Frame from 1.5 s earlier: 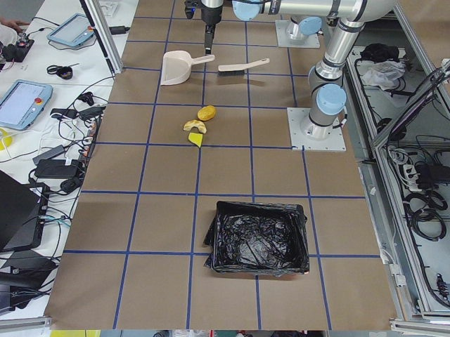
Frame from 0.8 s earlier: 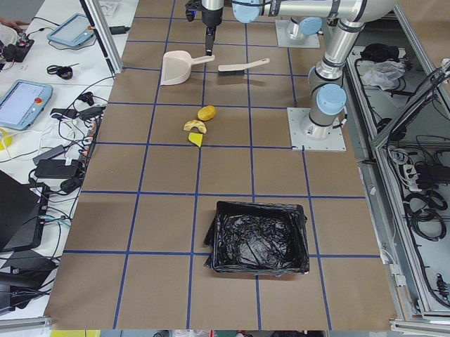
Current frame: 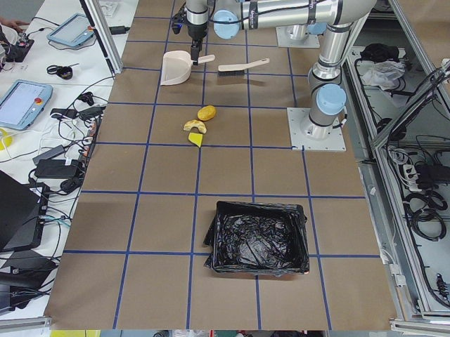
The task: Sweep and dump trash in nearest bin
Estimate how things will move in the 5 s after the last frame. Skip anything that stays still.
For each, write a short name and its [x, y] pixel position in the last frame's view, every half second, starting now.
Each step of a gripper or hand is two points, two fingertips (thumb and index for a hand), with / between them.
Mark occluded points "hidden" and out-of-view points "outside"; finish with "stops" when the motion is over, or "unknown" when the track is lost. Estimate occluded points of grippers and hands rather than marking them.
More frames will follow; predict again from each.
beige dustpan: [181, 67] [181, 67] [181, 67] [181, 67] [181, 67] [181, 67] [179, 61] [176, 56] [172, 76] [169, 97] [179, 127]
beige hand brush with black bristles: [239, 68] [239, 68] [239, 68] [239, 68] [239, 68] [239, 68] [239, 70] [239, 72] hidden hidden [225, 46]
robot's left gripper: [196, 65]/[200, 51] [190, 62]/[194, 48] [194, 61]/[199, 49] [198, 64]/[201, 53] [198, 65]/[201, 56] [199, 65]/[201, 59] [202, 63]/[203, 59] [195, 56]/[197, 52] [180, 67]/[184, 63] [183, 95]/[189, 91] [191, 133]/[198, 130]
robot's right gripper: [246, 28]/[242, 17] [259, 51]/[255, 40] [266, 62]/[262, 51] [266, 68]/[261, 58] [265, 68]/[261, 59] [264, 69]/[260, 61] [263, 68]/[260, 62] [263, 67]/[261, 63] [261, 63]/[259, 60] [253, 52]/[252, 49] [247, 48]/[248, 45]

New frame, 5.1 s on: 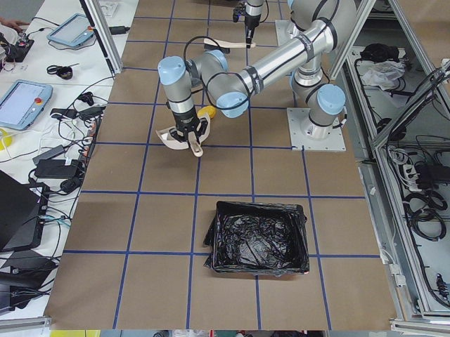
beige dustpan: [183, 136] [190, 152] [196, 163] stops
beige hand brush with black bristles: [225, 46] [223, 59] [223, 72] [226, 85] [229, 97] [228, 102] [227, 106] [226, 110] [226, 113] [225, 115] [222, 122]
robot's left gripper: [191, 145]/[198, 142] [191, 171]/[199, 170] [192, 178]/[200, 178] stops
robot's right gripper: [247, 49]/[248, 46] [245, 60]/[246, 57] [242, 81]/[244, 78] [251, 96]/[254, 93] [250, 108]/[253, 105] [249, 112]/[252, 109] [248, 117]/[251, 113] [245, 122]/[247, 118] [245, 123]/[246, 119] [244, 124]/[245, 120] [241, 127]/[241, 124]

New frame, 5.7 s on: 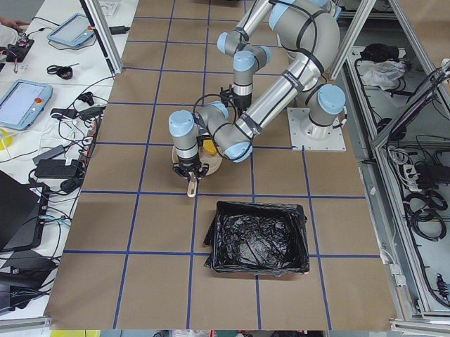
beige dustpan: [196, 163] [196, 163] [196, 162] [196, 161] [196, 159] [195, 159] [195, 160] [206, 167] [240, 188] [269, 201] [285, 205]
beige hand brush with black bristles: [219, 132] [217, 136] [215, 131] [214, 106] [212, 82] [215, 70] [222, 67] [228, 66] [234, 67] [237, 67] [238, 68]
orange-yellow oval bread roll: [210, 146] [209, 153] [209, 157] [208, 154] [207, 151] [206, 150] [205, 150] [214, 157] [245, 179] [269, 191] [282, 196]
curved croissant piece: hidden hidden hidden hidden hidden hidden hidden [195, 163] [224, 192] [251, 208] [267, 214]
yellow sponge wedge: hidden hidden hidden hidden hidden hidden hidden [201, 174] [234, 202] [262, 217] [278, 223]
robot's left gripper: [191, 181]/[198, 181] [190, 181]/[198, 181] [190, 181]/[198, 181] [190, 180]/[197, 181] [189, 179]/[197, 179] [193, 174]/[201, 173] [202, 173]/[210, 171] [230, 191]/[237, 186] [271, 212]/[276, 205] [302, 222]/[306, 214] [321, 226]/[325, 217]
robot's right gripper: [241, 130]/[240, 126] [241, 134]/[239, 131] [242, 132]/[239, 129] [233, 113]/[231, 110] [230, 81]/[230, 78] [243, 63]/[243, 60] [246, 63]/[246, 59] [251, 65]/[250, 61] [256, 67]/[255, 63] [261, 65]/[260, 61] [260, 66]/[260, 63]

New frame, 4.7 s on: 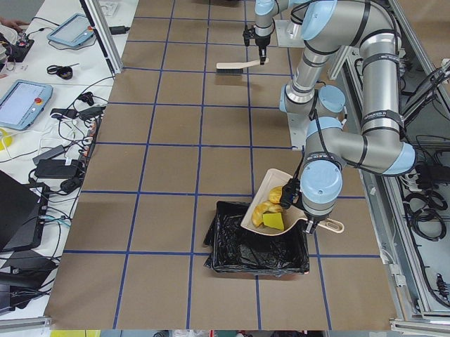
beige dustpan: [281, 204] [288, 206] [296, 208] [304, 215] [308, 218] [310, 219] [313, 220] [312, 224] [311, 225] [310, 224] [305, 221]
orange-yellow oval bread roll: [278, 194] [285, 197] [291, 200] [296, 206] [281, 211] [256, 216] [231, 221] stops
curved croissant piece: [263, 212] [270, 215] [277, 219] [285, 228] [289, 233] [291, 236] [294, 238] [273, 245] [262, 249] stops
yellow sponge wedge: [274, 221] [281, 224] [288, 226] [298, 235] [304, 237] [307, 237] [310, 237] [303, 238] [295, 238] [290, 236] hidden
robot's left gripper: [313, 224]/[317, 215] [324, 226]/[327, 217] [329, 228]/[333, 219] [339, 229]/[341, 219] [346, 229]/[346, 219] [337, 222]/[335, 212] [344, 217]/[342, 206] [344, 215]/[341, 205] [340, 214]/[338, 203] [332, 212]/[331, 201] [328, 210]/[327, 200]
robot's right gripper: [261, 65]/[260, 62] [260, 66]/[260, 63] [261, 66]/[261, 63] [261, 67]/[261, 63] [262, 67]/[261, 64] [261, 69]/[260, 62] [259, 68]/[257, 58] [241, 51]/[237, 39] [222, 11]/outside outside outside

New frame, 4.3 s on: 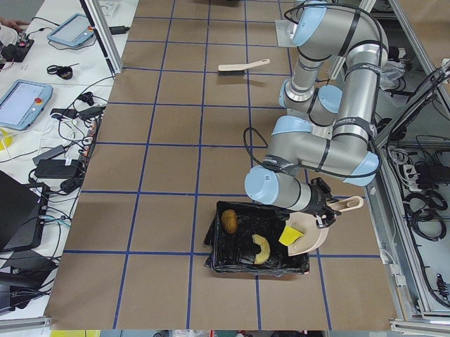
beige dustpan: [311, 225] [307, 222] [302, 220] [298, 218] [243, 189] [194, 156] [170, 120] [171, 98] [172, 76] [174, 63] [177, 64]
yellow sponge wedge: [290, 236] hidden hidden hidden hidden [283, 227] stops
person's hand: [22, 31]/[30, 24] [22, 31]/[30, 24] [22, 31]/[30, 24] [22, 31]/[30, 24] [35, 15]/[42, 14] [48, 3]/[54, 6] [57, 4]/[62, 7] [58, 3]/[64, 5] stops
robot's left gripper: [339, 213]/[337, 203] [328, 211]/[327, 200] [329, 209]/[328, 198] [323, 205]/[323, 195] [281, 193]/[284, 184] [217, 158]/[223, 151] [195, 117]/[199, 112] [194, 84]/[197, 79] [195, 67]/[197, 63] [195, 63]/[196, 59] [197, 63]/[199, 60]

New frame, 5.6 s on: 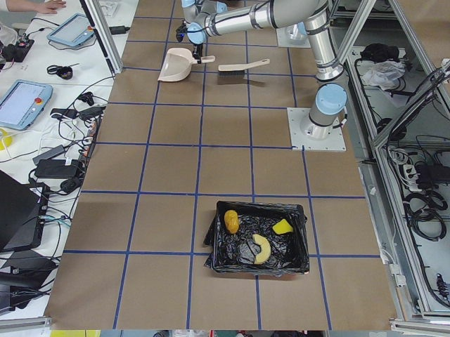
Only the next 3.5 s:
robot's left gripper: [200, 64]/[201, 60] [201, 64]/[202, 60] [202, 65]/[203, 61] [202, 63]/[203, 54] [201, 55]/[203, 42] [194, 54]/[197, 41] [199, 55]/[201, 42] [207, 60]/[208, 45]

